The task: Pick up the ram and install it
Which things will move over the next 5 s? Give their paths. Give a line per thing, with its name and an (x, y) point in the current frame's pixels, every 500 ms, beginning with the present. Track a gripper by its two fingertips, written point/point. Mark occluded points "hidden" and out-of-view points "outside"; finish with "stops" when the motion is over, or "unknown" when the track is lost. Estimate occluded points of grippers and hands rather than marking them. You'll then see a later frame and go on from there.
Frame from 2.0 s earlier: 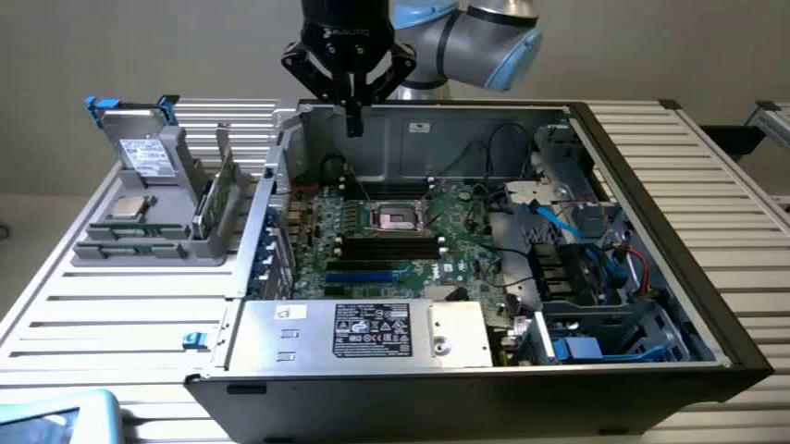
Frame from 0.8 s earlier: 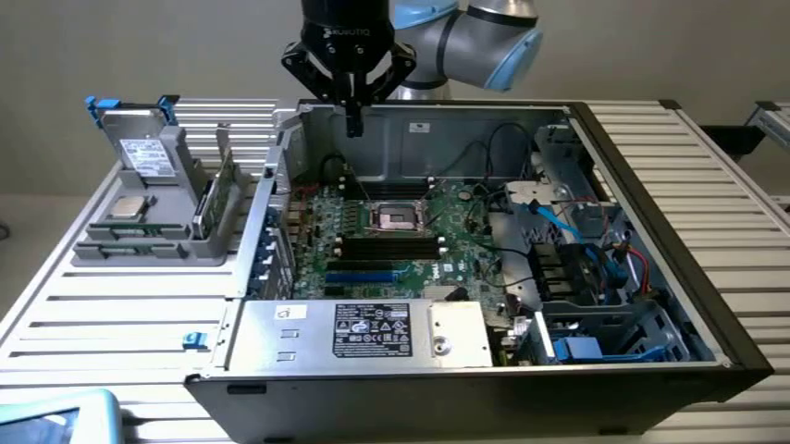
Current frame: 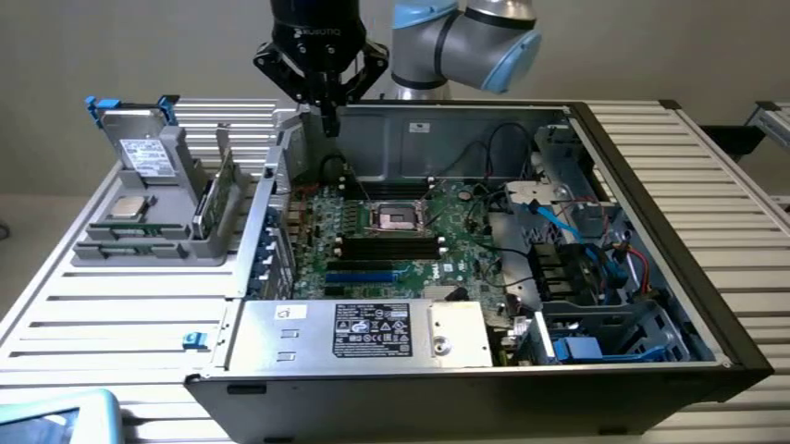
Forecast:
black robot gripper: (328, 136)/(336, 136) (307, 136)/(315, 135) (286, 137)/(294, 136) (266, 137)/(274, 136) (246, 137)/(253, 136) (232, 138)/(239, 136) (213, 138)/(221, 136) (190, 138)/(199, 136) (173, 139)/(182, 136) (153, 139)/(162, 136) (131, 139)/(141, 136)

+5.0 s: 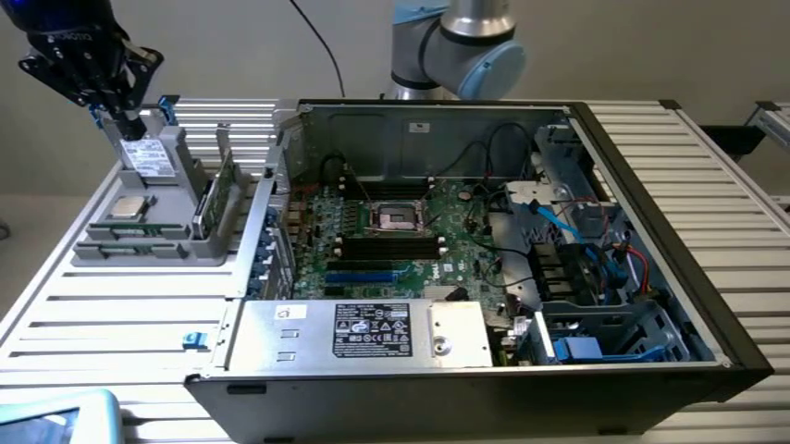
black robot gripper: (131, 139)/(141, 136) (114, 139)/(124, 136) (97, 139)/(107, 136) (83, 139)/(93, 136) (75, 139)/(85, 136) stops

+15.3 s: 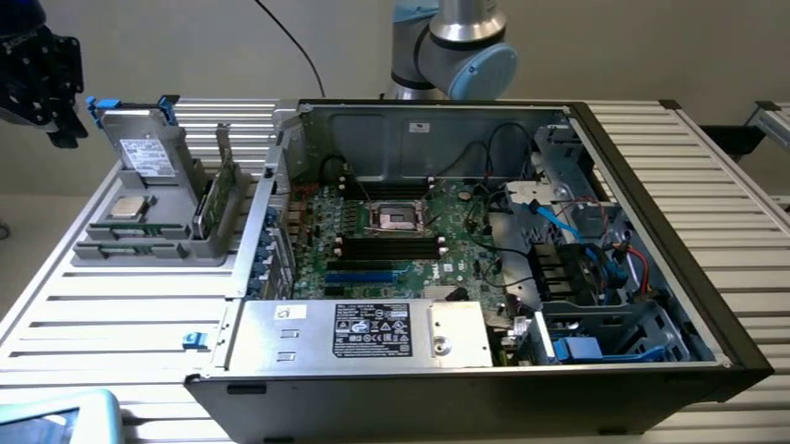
black robot gripper: (68, 147)/(80, 136) (66, 148)/(82, 134) (65, 150)/(83, 134) (68, 155)/(85, 139) (72, 163)/(89, 146) (78, 169)/(94, 152) (82, 175)/(98, 158) (86, 181)/(102, 164) (91, 187)/(106, 170) (96, 193)/(110, 175) (99, 198)/(113, 180)

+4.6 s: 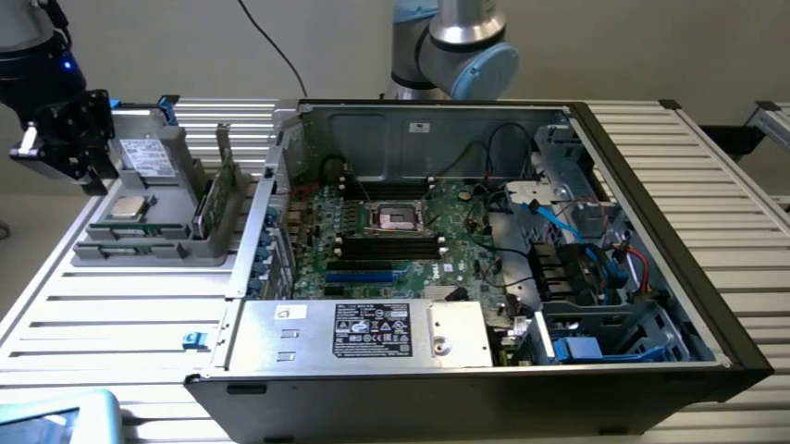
black robot gripper: (97, 194)/(111, 176) (100, 199)/(113, 181) (102, 204)/(116, 186) (104, 209)/(118, 191) (106, 214)/(120, 197) (110, 219)/(123, 202) (114, 224)/(126, 207) (118, 229)/(130, 212) (121, 235)/(134, 217) (125, 240)/(137, 223) (128, 245)/(141, 228)

